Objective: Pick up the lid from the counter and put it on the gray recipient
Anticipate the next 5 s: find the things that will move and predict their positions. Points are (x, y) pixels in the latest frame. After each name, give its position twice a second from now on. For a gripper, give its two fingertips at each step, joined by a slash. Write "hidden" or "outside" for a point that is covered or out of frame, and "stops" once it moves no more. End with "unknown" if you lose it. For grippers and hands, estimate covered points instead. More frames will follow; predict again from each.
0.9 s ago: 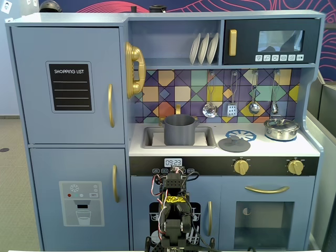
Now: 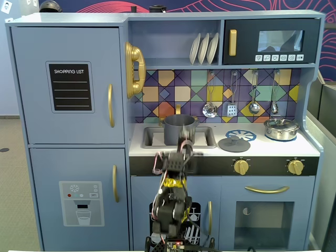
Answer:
gray pot lid: (234, 144) (234, 144) (234, 144) (234, 144) (238, 144) (238, 143) (224, 127) (198, 116) (182, 117) (179, 119) (180, 119)
black robot gripper: (185, 138)/(191, 139) (199, 130)/(209, 133) (220, 140)/(233, 141) (227, 138)/(239, 140) (235, 137)/(243, 139) (236, 135)/(242, 137) (222, 121)/(228, 122) (195, 110)/(201, 111) (179, 111)/(185, 112) (176, 113)/(182, 113) (175, 114)/(183, 114)

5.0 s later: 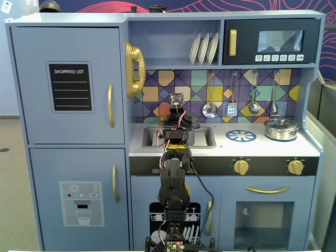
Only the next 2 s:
black robot gripper: (175, 114)/(183, 114) (169, 114)/(185, 114) (165, 130)/(176, 129) (171, 162)/(177, 162) (175, 172)/(179, 172)

